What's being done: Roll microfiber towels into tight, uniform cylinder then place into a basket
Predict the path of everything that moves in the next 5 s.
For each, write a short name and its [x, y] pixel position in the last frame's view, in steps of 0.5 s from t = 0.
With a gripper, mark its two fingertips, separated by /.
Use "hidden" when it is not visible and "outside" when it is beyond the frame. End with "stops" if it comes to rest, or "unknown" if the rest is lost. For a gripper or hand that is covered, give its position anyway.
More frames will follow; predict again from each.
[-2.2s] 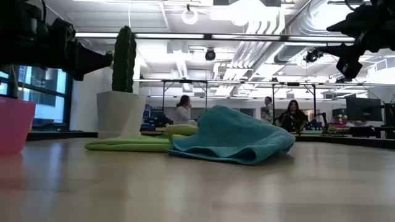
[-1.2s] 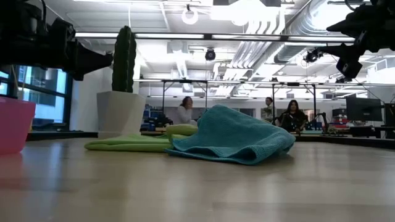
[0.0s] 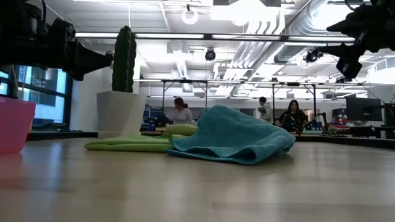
left gripper: [111, 61]/[113, 57] [111, 61]/[113, 57] [111, 61]/[113, 57] [111, 61]/[113, 57] [111, 61]/[113, 57] [111, 61]/[113, 57] [111, 61]/[113, 57] [111, 61]/[113, 57] [109, 50]/[110, 46] [100, 9]/[97, 3] [100, 0]/[101, 0]
right gripper: [327, 29]/[316, 49] [327, 29]/[316, 49] [327, 29]/[316, 49] [327, 30]/[316, 49] [328, 30]/[316, 49] [327, 29]/[316, 49] [320, 37]/[313, 54] [311, 48]/[311, 60] [310, 41]/[313, 53] [303, 22]/[304, 35] [284, 23]/[281, 36]

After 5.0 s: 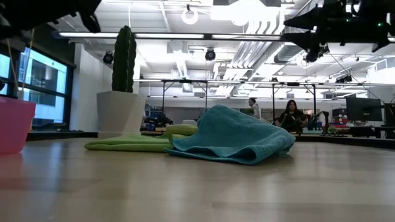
teal microfiber towel: [233, 137] [233, 137] [233, 137] [233, 137] [233, 137] [233, 137] [238, 137] [256, 136] [270, 136] stops
folded green towel: [136, 144] [136, 144] [136, 144] [136, 144] [135, 144] [114, 143] [90, 142] [85, 141] stops
crumpled lime-green towel: [216, 133] [216, 133] [216, 133] [216, 133] [216, 133] [216, 133] [226, 133] [262, 134] [291, 135] stops
yellow towel: hidden hidden hidden hidden hidden hidden hidden [301, 138] [330, 141] stops
left gripper: [100, 0]/[101, 0] [133, 3]/[130, 1] [157, 27]/[155, 18] [169, 74]/[170, 71] [158, 122]/[161, 120] [130, 140]/[134, 139] [112, 131]/[116, 129] [135, 101]/[138, 96] [156, 74]/[160, 67] stops
right gripper: [284, 23]/[281, 36] [275, 18]/[272, 31] [263, 34]/[260, 45] [247, 53]/[246, 61] [235, 86]/[232, 85] [230, 111]/[227, 106] [239, 126]/[237, 122] [265, 133]/[262, 129] [273, 120]/[270, 116] [253, 105]/[253, 100] [242, 120]/[240, 116]

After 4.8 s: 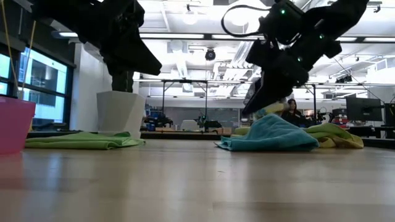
teal microfiber towel: [270, 136] [272, 138] [270, 139] [258, 113] [243, 80] [246, 70] [248, 71] [225, 68] [220, 68] [220, 68] [220, 71]
left gripper: [157, 74]/[161, 66] [157, 74]/[160, 67] [157, 74]/[160, 67] [167, 52]/[169, 44] [179, 25]/[180, 16] [190, 0]/[188, 0] [188, 0]/[188, 0] [176, 0]/[178, 0] [173, 3]/[173, 9] [181, 16]/[178, 18] [184, 15]/[182, 14]
right gripper: [243, 113]/[244, 109] [241, 131]/[233, 128] [240, 146]/[237, 141] [239, 94]/[237, 90] [238, 26]/[236, 23] [225, 0]/[223, 0] [226, 0]/[224, 0] [204, 0]/[202, 0] [201, 0]/[199, 0] [203, 0]/[201, 0] [209, 2]/[208, 0]

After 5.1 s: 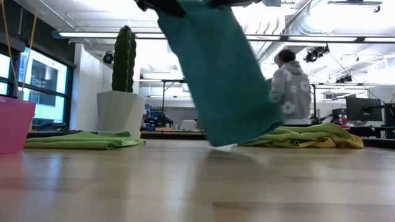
teal microfiber towel: [220, 72] [212, 66] [204, 61] [193, 70] [177, 103] [179, 115] [173, 117] [176, 132] [178, 135] [181, 135] [183, 136]
left gripper: [184, 14]/[182, 12] [183, 15]/[182, 14] [182, 16]/[181, 15] [184, 23]/[183, 21] [173, 59]/[174, 56] [169, 92]/[170, 88] [158, 92]/[159, 89] [152, 133]/[153, 128] [153, 143]/[154, 137] [156, 142]/[157, 137] [159, 142]/[159, 137]
right gripper: [210, 3]/[209, 1] [209, 5]/[208, 2] [208, 7]/[207, 4] [206, 26]/[205, 23] [203, 71]/[201, 68] [206, 87]/[204, 84] [221, 106]/[218, 102] [223, 94]/[220, 90] [228, 91]/[226, 87] [236, 93]/[234, 89] [243, 95]/[241, 90]

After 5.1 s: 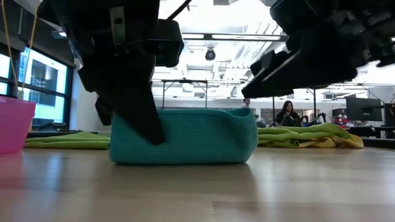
teal microfiber towel: [183, 136] [199, 131] [197, 132] [195, 134] [187, 138] [179, 143] [172, 148] [173, 148] [170, 143] [169, 144] [172, 147]
left gripper: [159, 142]/[160, 137] [181, 130]/[180, 126] [178, 131]/[177, 126] [175, 130]/[175, 126] [166, 135]/[165, 130] [155, 143]/[156, 138] [144, 153]/[146, 148] [151, 149]/[152, 145] [155, 126]/[156, 123] [155, 104]/[158, 100] [144, 122]/[149, 119]
right gripper: [245, 95]/[243, 91] [253, 115]/[246, 105] [248, 115]/[243, 109] [244, 122]/[242, 118] [234, 130]/[232, 126] [224, 140]/[223, 136] [215, 150]/[215, 146] stops

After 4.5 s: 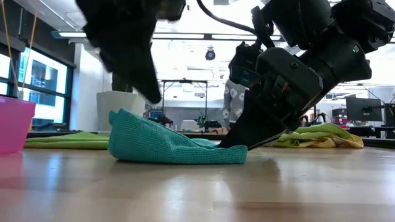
teal microfiber towel: [169, 144] [172, 147] [174, 150] [181, 151] [189, 151] [189, 152] [187, 153] [187, 153] [183, 152] [179, 151] [175, 149]
left gripper: [156, 102]/[159, 99] [143, 124]/[149, 120] [130, 145]/[139, 141] [135, 153]/[143, 147] [144, 160]/[150, 151] [146, 162]/[152, 153] [146, 161]/[151, 154] [138, 165]/[147, 154] [130, 163]/[139, 153] [124, 159]/[130, 151] [118, 154]/[122, 148]
right gripper: [217, 150]/[217, 147] [218, 150]/[217, 147] [218, 150]/[218, 147] [234, 136]/[226, 132] [252, 119]/[236, 116] [250, 147]/[235, 136] [243, 163]/[232, 149] [238, 161]/[237, 146] [236, 153]/[237, 142] [236, 145]/[235, 137] [235, 137]/[233, 133]

